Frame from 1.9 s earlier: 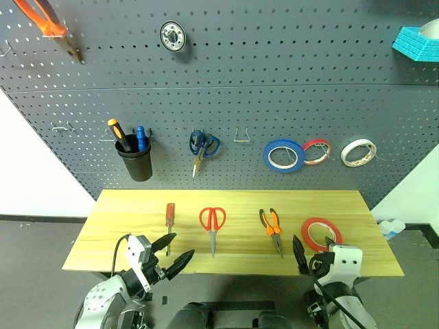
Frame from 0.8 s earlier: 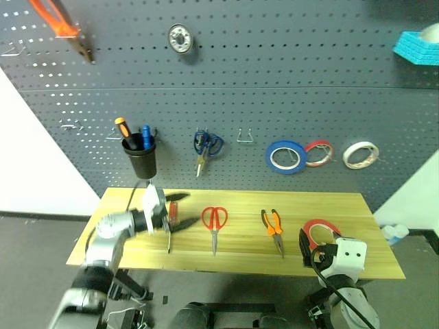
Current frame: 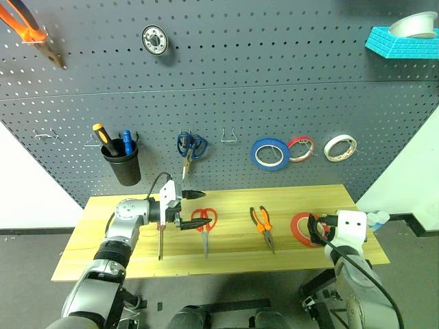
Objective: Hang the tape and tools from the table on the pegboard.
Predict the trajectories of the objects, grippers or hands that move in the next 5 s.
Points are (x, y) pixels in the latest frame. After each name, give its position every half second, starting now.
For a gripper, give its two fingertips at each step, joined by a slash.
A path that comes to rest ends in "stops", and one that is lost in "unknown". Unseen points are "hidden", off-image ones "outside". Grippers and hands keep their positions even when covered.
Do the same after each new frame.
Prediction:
large red tape roll: (310, 229) (311, 227) (314, 222) (315, 220) (315, 219) (316, 217) (316, 217) (316, 216) (318, 218) stops
orange and black needle-nose pliers: (263, 227) (264, 223) (266, 219) (266, 217) stops
red-handled scissors: (204, 229) (205, 225) (205, 220) (205, 218) (205, 217) (205, 216) stops
left gripper: (206, 194)/(213, 219) (217, 194)/(224, 221) (213, 198)/(219, 226) (210, 199)/(216, 227) (208, 200)/(214, 229) (207, 201)/(213, 230) (206, 204)/(211, 234) stops
right gripper: (311, 213)/(340, 215) (295, 202)/(325, 202) (284, 206)/(314, 204) (282, 207)/(312, 205) (287, 210)/(317, 209) (285, 217)/(316, 215) (285, 217)/(316, 215) (281, 218)/(312, 216) (285, 215)/(316, 214) (293, 215)/(305, 215) (297, 216)/(302, 215)

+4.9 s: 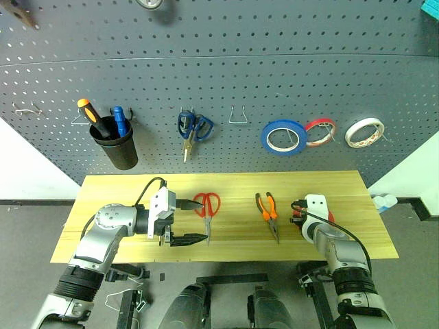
large red tape roll: (314, 221) (325, 222) (346, 203) (366, 183) (362, 153) (350, 141) (340, 141) (333, 142) (331, 139) (330, 136) (329, 134)
left gripper: (204, 206)/(208, 236) (202, 199)/(206, 230) (204, 193)/(210, 224) (206, 188)/(214, 219) (206, 186)/(215, 216) (206, 186)/(215, 218) (204, 188)/(213, 220) (202, 190)/(211, 223) stops
right gripper: (295, 216)/(300, 215) (304, 217)/(309, 216) (319, 202)/(327, 200) (334, 186)/(345, 185) (328, 156)/(341, 154) (318, 144)/(331, 142) (311, 145)/(323, 142) (306, 146)/(319, 144) (306, 144)/(317, 142) (305, 141)/(316, 140) (303, 147)/(324, 144)

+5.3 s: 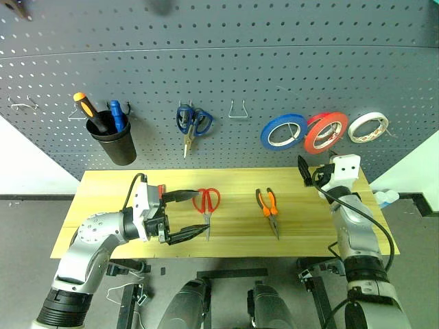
large red tape roll: (326, 133) (323, 130) (330, 126) (334, 123) (335, 121) (338, 118) (342, 115) (343, 114) (342, 114) (341, 114) (339, 116)
orange and black needle-nose pliers: (269, 211) (269, 210) (270, 207) (270, 205) (270, 204) (270, 202) (270, 199) (270, 198) (267, 194) (261, 183) (252, 166)
red-handled scissors: (206, 210) (206, 209) (206, 206) (205, 204) (204, 203) (204, 201) stops
left gripper: (200, 192)/(210, 225) (188, 216)/(200, 245) (181, 225)/(195, 253) (182, 224)/(197, 252) (183, 223)/(198, 252) (183, 227)/(199, 257) (184, 231)/(200, 261) (184, 229)/(201, 259) (187, 221)/(204, 250) (189, 213)/(206, 240) (189, 207)/(207, 233)
right gripper: (299, 155)/(331, 150) (284, 180)/(314, 174) (262, 191)/(291, 186) (261, 200)/(288, 194) (260, 201)/(285, 196) (259, 204)/(283, 199) (261, 202)/(277, 198) (262, 199)/(274, 196) (259, 197)/(272, 192) (253, 189)/(267, 182) (243, 174)/(259, 164)

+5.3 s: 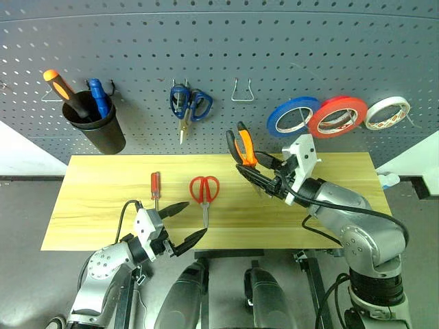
large red tape roll: (338, 117) (333, 119) (326, 118) (322, 118) stops
orange and black needle-nose pliers: (246, 156) (244, 107) (244, 75) (246, 58) (246, 30) (248, 27) (250, 32) (248, 34) (246, 44) (242, 57) (236, 74)
left gripper: (189, 203)/(208, 228) (189, 196)/(209, 222) (186, 181)/(209, 206) (175, 173)/(199, 197) (169, 171)/(195, 195) (125, 163)/(153, 188) (105, 161)/(132, 187) (110, 165)/(134, 191) (114, 168)/(138, 194) (117, 171)/(140, 196) (119, 172)/(140, 197)
right gripper: (237, 164)/(254, 154) (231, 117)/(254, 104) (228, 81)/(254, 72) (230, 64)/(257, 54) (229, 28)/(258, 22) (231, 26)/(260, 22) (233, 32)/(261, 28) (232, 30)/(259, 29) (230, 40)/(256, 42) (226, 53)/(252, 56) (222, 67)/(247, 71)

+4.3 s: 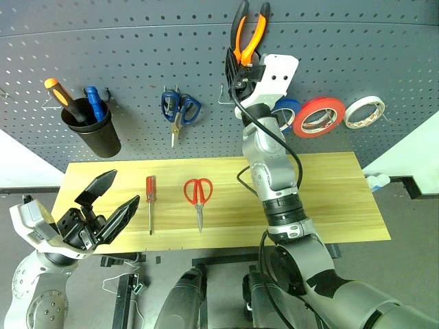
orange and black needle-nose pliers: (245, 50) (238, 68) (232, 85) (231, 88) (231, 88) (231, 88) (232, 90) (231, 91) stops
left gripper: (117, 170)/(139, 195) (119, 171)/(140, 197) (121, 173)/(141, 198) (124, 174)/(143, 200) (131, 178)/(150, 201) (141, 182)/(159, 202) (172, 182)/(195, 192) (181, 171)/(211, 172) (181, 172)/(213, 172) (179, 186)/(210, 190) (176, 200)/(207, 206)
right gripper: (228, 47)/(254, 50) (224, 61)/(249, 65) (219, 75)/(244, 80) (218, 88)/(251, 89) (227, 105)/(260, 102) (241, 123)/(273, 116) (239, 129)/(267, 119) (238, 132)/(266, 121) (254, 163)/(280, 146) (281, 214)/(304, 188) (303, 253)/(323, 219)

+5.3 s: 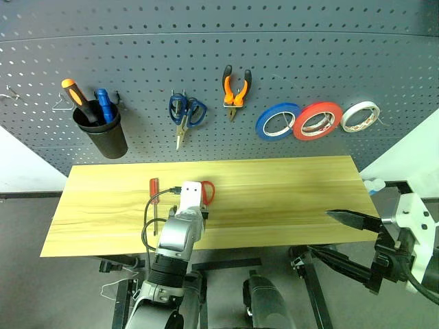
left gripper: (175, 205)/(205, 210) (188, 203)/(219, 207) (193, 201)/(224, 204) (190, 200)/(221, 202) (194, 208)/(225, 211) (191, 206)/(220, 210) (191, 206)/(219, 208) (192, 205)/(218, 207) (198, 207)/(207, 208) (200, 206)/(205, 207) (201, 204)/(206, 205)
right gripper: (307, 246)/(325, 212) (303, 244)/(322, 211) (302, 243)/(320, 211) (300, 244)/(319, 212) (298, 245)/(317, 212) (298, 244)/(317, 212) (295, 248)/(315, 217) stops

